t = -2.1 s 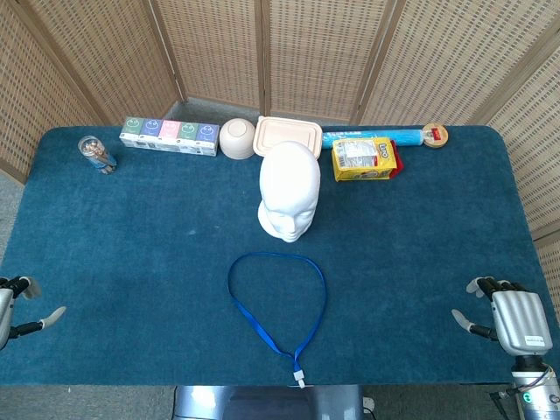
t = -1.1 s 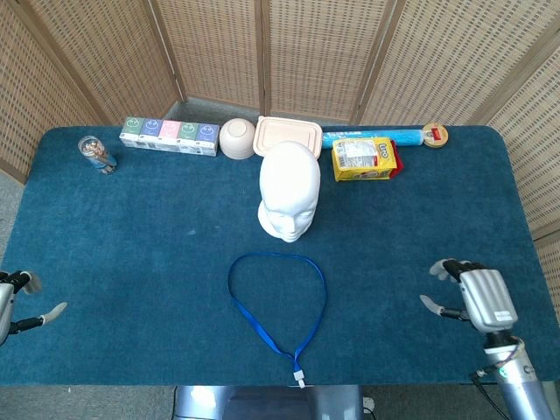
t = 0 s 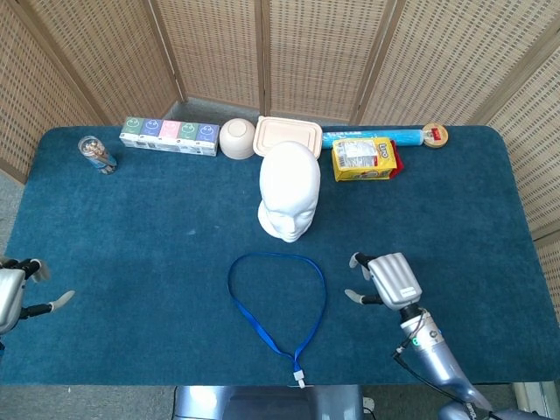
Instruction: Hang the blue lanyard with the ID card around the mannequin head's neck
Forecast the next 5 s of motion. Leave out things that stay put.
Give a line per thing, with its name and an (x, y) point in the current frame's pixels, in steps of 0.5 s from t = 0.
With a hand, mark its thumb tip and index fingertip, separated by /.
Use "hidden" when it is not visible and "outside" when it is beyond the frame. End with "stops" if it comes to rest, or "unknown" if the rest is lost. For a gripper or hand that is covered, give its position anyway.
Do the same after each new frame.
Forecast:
right robot hand: (346, 291)/(351, 267) (333, 293)/(340, 270) (327, 291)/(334, 270) (321, 289)/(329, 268) (318, 285)/(326, 266) (312, 285)/(319, 265) (312, 283)/(321, 264) (317, 280)/(326, 261) (323, 272)/(332, 260) stops

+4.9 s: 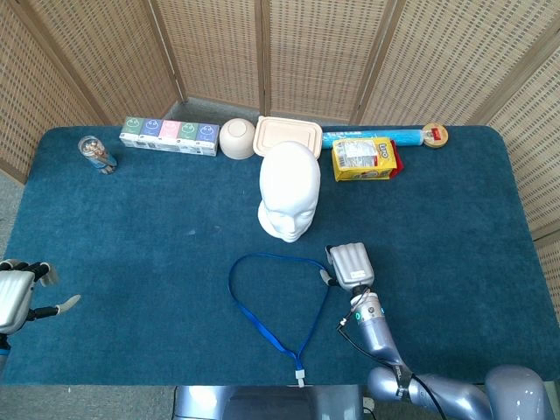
left robot hand: (80, 296)/(57, 283) (81, 296)/(58, 283) (82, 297)/(59, 283) (84, 297)/(61, 283) (88, 298)/(66, 283) (124, 291)/(104, 271) (168, 281)/(153, 258) (193, 280)/(179, 258) (208, 284)/(195, 263) (220, 284)/(208, 264) (231, 282)/(219, 263)

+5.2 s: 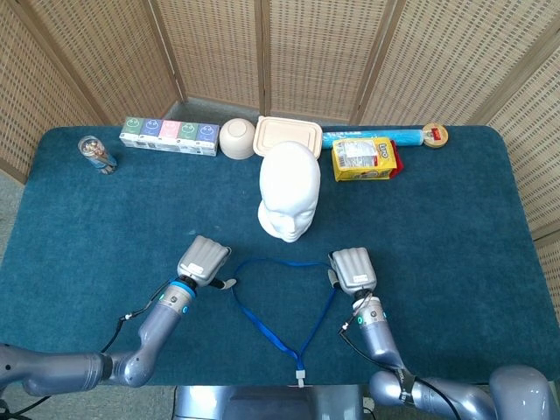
left robot hand: (235, 281)/(224, 262) (243, 276)/(232, 260) (246, 275)/(235, 259) (247, 274)/(236, 260) (248, 272)/(237, 261) (248, 271)/(239, 261) (248, 271)/(237, 260) (243, 266)/(235, 259) (242, 263)/(236, 259) stops

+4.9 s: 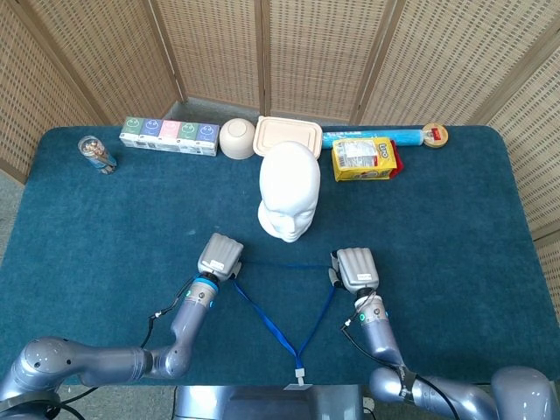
blue lanyard with ID card: (287, 318) (287, 325) (286, 324) (283, 320) (281, 304) (281, 279) (282, 255) (283, 233) (283, 213) (283, 204) (284, 199)
left robot hand: (241, 262)/(238, 260) (237, 262)/(235, 258) (235, 255)/(233, 253) (234, 250)/(230, 246) (233, 239)/(226, 236) (233, 223)/(223, 223) (233, 206)/(220, 208) (232, 183)/(220, 186) (234, 165)/(221, 169) (231, 156)/(220, 161) (229, 150)/(218, 156)
right robot hand: (330, 269)/(335, 267) (331, 267)/(336, 265) (332, 262)/(337, 262) (325, 259)/(331, 258) (321, 250)/(327, 248) (322, 231)/(329, 230) (325, 210)/(332, 208) (323, 183)/(331, 181) (325, 160)/(332, 158) (325, 148)/(333, 145) (336, 141)/(343, 139)

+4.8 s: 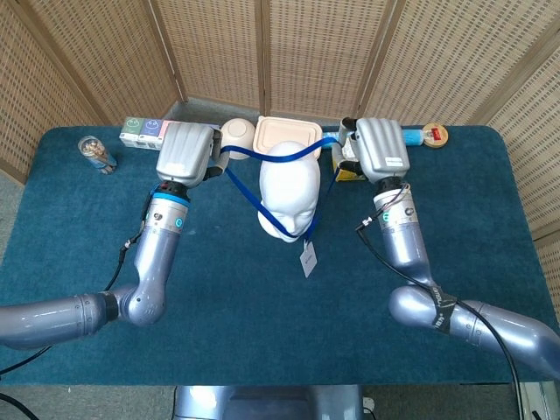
blue lanyard with ID card: (283, 200) (285, 197) (286, 197) (285, 197) (286, 193) (288, 213) stops
left robot hand: (228, 151)/(217, 157) (231, 148)/(220, 154) (231, 149)/(221, 153) (232, 149)/(223, 152) (238, 157)/(225, 151) (240, 158)/(224, 152) (232, 160)/(217, 155) (193, 186)/(178, 174) (138, 234)/(124, 210) (91, 273)/(75, 249) (59, 308)/(40, 285)
right robot hand: (334, 144)/(341, 142) (338, 136)/(345, 135) (341, 136)/(347, 135) (337, 136)/(343, 136) (335, 132)/(344, 136) (333, 122)/(347, 133) (344, 117)/(357, 130) (367, 127)/(376, 139) (400, 169)/(407, 176) (428, 214)/(434, 217) (444, 242)/(450, 249)

